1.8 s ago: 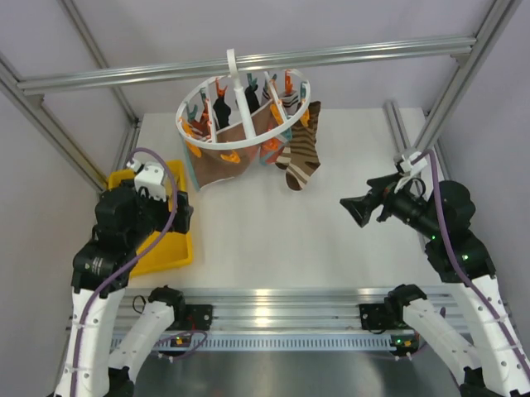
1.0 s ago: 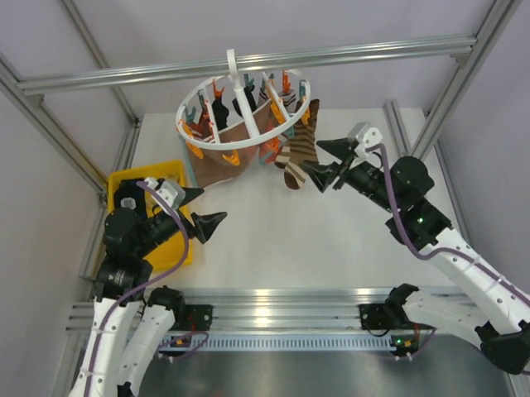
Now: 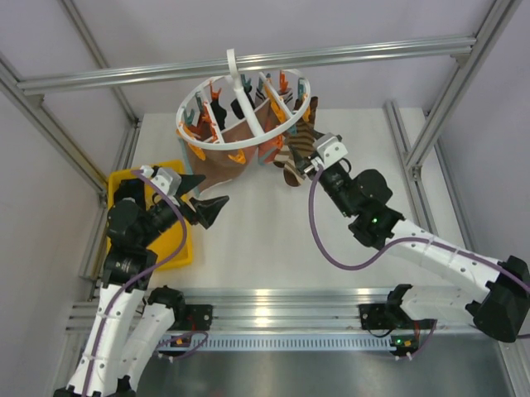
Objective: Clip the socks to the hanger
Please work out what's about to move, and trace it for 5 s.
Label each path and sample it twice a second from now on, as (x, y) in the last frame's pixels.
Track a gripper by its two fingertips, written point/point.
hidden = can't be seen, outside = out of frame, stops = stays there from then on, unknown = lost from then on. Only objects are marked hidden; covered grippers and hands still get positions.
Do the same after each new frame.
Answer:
yellow sock: hidden (151, 192) (151, 192) (151, 192) (156, 192) (161, 192) hidden (162, 192) stops
robot's left gripper: (206, 176)/(228, 195) (206, 175)/(228, 192) (206, 174)/(228, 191) (207, 173)/(229, 190) (210, 174)/(230, 194) (235, 180)/(250, 203) (195, 187)/(217, 194) (152, 204)/(168, 194) (150, 203)/(164, 197) (158, 180)/(170, 179) (158, 181)/(165, 182)
robot's right gripper: (288, 142)/(307, 129) (284, 141)/(301, 128) (283, 128)/(301, 115) (280, 122)/(298, 109) (288, 114)/(289, 113) (278, 127)/(279, 126) stops

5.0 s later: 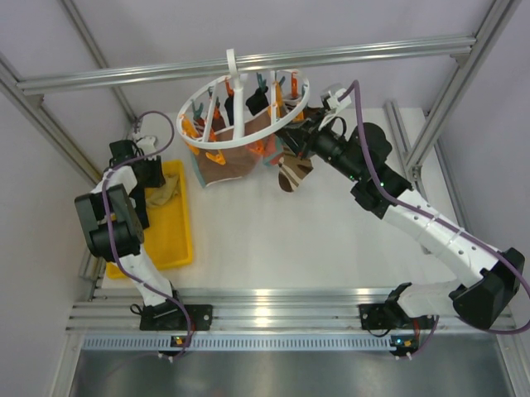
yellow sock: (162, 192) (162, 192) (161, 192) (160, 190) (161, 196) (165, 207) (163, 222) (163, 236) stops
robot's left gripper: (159, 181)/(165, 182) (161, 177)/(162, 177) (157, 185)/(169, 186) (161, 180)/(161, 180) (156, 188)/(156, 188) (165, 209)/(165, 209) (159, 215)/(159, 215) (162, 236)/(164, 239) (153, 223)/(164, 230) (146, 232)/(164, 231) (156, 235)/(163, 234)

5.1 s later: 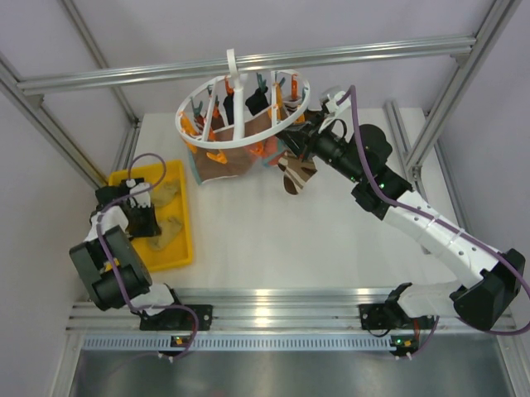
yellow sock: (165, 233) (180, 208) (228, 202) (269, 189) (278, 176) (280, 170) (281, 166) (281, 164) (281, 164) (283, 165) (288, 156)
robot's left gripper: (158, 232)/(160, 232) (171, 206)/(171, 206) (220, 189)/(220, 189) (262, 183)/(262, 183) (264, 171)/(264, 171) (267, 168)/(267, 168) (269, 162)/(269, 162) (271, 158)/(271, 158) (275, 156)/(275, 156) (278, 155)/(278, 155) (271, 158)/(278, 164)
robot's right gripper: (277, 130)/(278, 129) (278, 131)/(279, 130) (279, 131)/(280, 130) (278, 131)/(279, 130) (278, 132)/(279, 131) (278, 132)/(279, 132) (278, 132)/(278, 132) (277, 132)/(278, 132) (275, 134)/(278, 132) (270, 144)/(279, 138) (275, 143)/(286, 137)

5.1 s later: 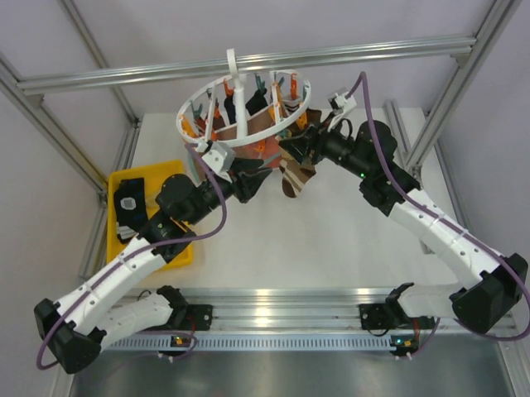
yellow sock: (289, 154) (292, 147) (293, 145) (294, 145) (295, 143) (296, 141) (296, 142) (295, 145) (295, 149) stops
robot's left gripper: (263, 161)/(271, 168) (251, 173)/(261, 184) (242, 176)/(254, 189) (237, 173)/(249, 186) (238, 173)/(250, 186) (238, 173)/(250, 186) (238, 174)/(250, 186) (239, 174)/(251, 187) (242, 175)/(253, 188) (220, 192)/(233, 203) (184, 203)/(195, 206)
robot's right gripper: (280, 141)/(292, 135) (291, 159)/(309, 135) (280, 177)/(292, 146) (271, 165)/(282, 139) (267, 158)/(280, 135) (267, 149)/(280, 126) (268, 144)/(278, 127) (271, 136)/(276, 130) stops

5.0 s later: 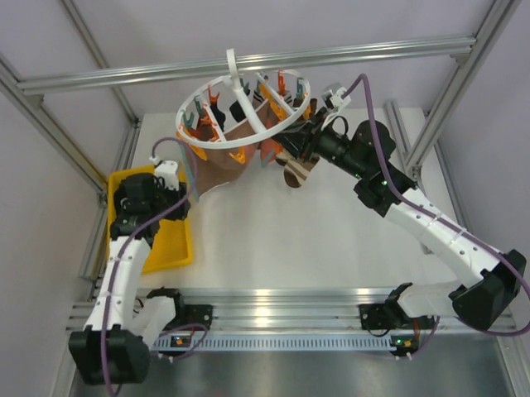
yellow sock: hidden (163, 194) (163, 195) (163, 196) (163, 201) (164, 201) (163, 199) (165, 199) (182, 196) (226, 197) (256, 187)
robot's left gripper: (179, 203)/(190, 205) (162, 204)/(174, 203) (156, 191)/(168, 188) (162, 195)/(167, 194) (162, 191)/(162, 191) (160, 201)/(173, 201) (159, 202)/(171, 199) (165, 198)/(165, 198) (170, 197)/(170, 197) (212, 198)/(212, 198) (260, 196)/(260, 196)

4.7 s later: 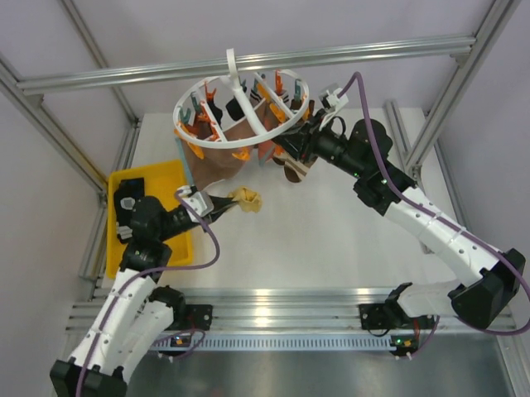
yellow sock: (295, 151) hidden hidden hidden hidden hidden hidden (309, 123) (308, 128) stops
yellow sock: (245, 199) (262, 181) (269, 168) (271, 165) (273, 161) (275, 159) (286, 150) (294, 142) stops
robot's left gripper: (236, 200)/(236, 200) (262, 188)/(262, 188) (260, 172)/(260, 172) (260, 170)/(260, 170) (262, 165)/(262, 165) (264, 162)/(264, 162) (261, 165)/(266, 172) (237, 178)/(245, 187) (237, 175)/(247, 184) (229, 171)/(241, 179) (223, 166)/(236, 174)
robot's right gripper: (274, 135)/(277, 133) (273, 137)/(276, 134) (272, 138)/(276, 135) (272, 138)/(275, 136) (272, 139)/(275, 136) (268, 142)/(275, 136) (276, 137)/(284, 131) (292, 133)/(302, 125) (297, 154)/(316, 132) (287, 167)/(303, 139) (266, 167)/(284, 135)

